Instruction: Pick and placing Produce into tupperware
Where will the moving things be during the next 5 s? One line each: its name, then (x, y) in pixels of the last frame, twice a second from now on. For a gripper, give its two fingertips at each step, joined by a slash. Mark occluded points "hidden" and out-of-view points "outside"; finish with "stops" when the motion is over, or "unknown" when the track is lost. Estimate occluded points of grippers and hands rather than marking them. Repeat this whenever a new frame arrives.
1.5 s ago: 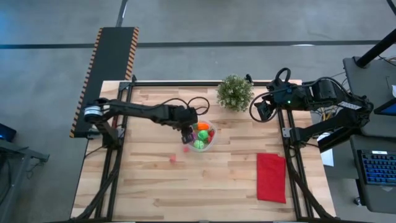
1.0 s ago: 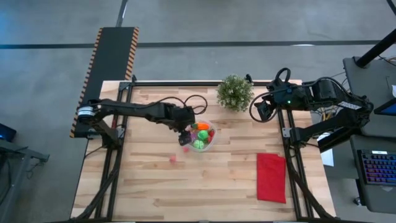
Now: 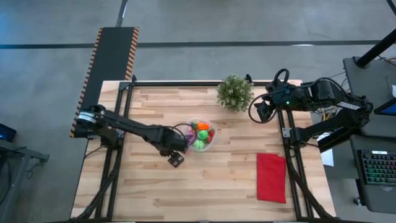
robot's left gripper: (169, 153)/(175, 159) (172, 156)/(178, 163) (171, 159)/(176, 164) (173, 158)/(177, 162) (173, 158)/(176, 162) (174, 160)/(176, 162) (185, 150)/(187, 153) (194, 129)/(196, 132) (191, 127)/(195, 134) (183, 140)/(190, 146) (183, 144)/(190, 149)

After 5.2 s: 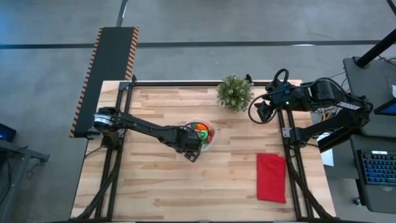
robot's left gripper: (184, 146)/(191, 151) (183, 148)/(189, 154) (186, 148)/(189, 151) (186, 149)/(189, 152) (195, 135)/(199, 138) (196, 129)/(200, 133) (198, 126)/(203, 133) (196, 119)/(198, 127) (187, 132)/(182, 142) (156, 126)/(149, 136) (141, 124)/(135, 134)
robot's right gripper: (255, 105)/(262, 98) (255, 105)/(262, 98) (255, 104)/(262, 98) (255, 104)/(262, 98) (255, 104)/(262, 97) (255, 104)/(262, 97) (255, 104)/(262, 97) (255, 106)/(262, 100) (239, 124)/(239, 115) (262, 118)/(259, 109) (275, 120)/(271, 110)

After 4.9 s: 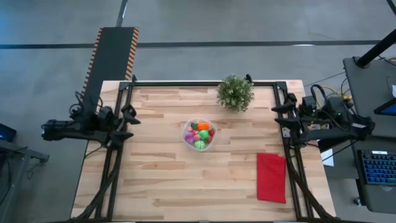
robot's left gripper: (142, 123)/(136, 133) (144, 127)/(139, 136) (153, 131)/(149, 140) stops
robot's right gripper: (273, 119)/(270, 110) (279, 121)/(276, 111) (267, 130)/(264, 120) (257, 133)/(255, 123) (252, 135)/(250, 126) (249, 139)/(247, 130) (248, 139)/(247, 130) (253, 146)/(249, 138) (270, 153)/(260, 147) stops

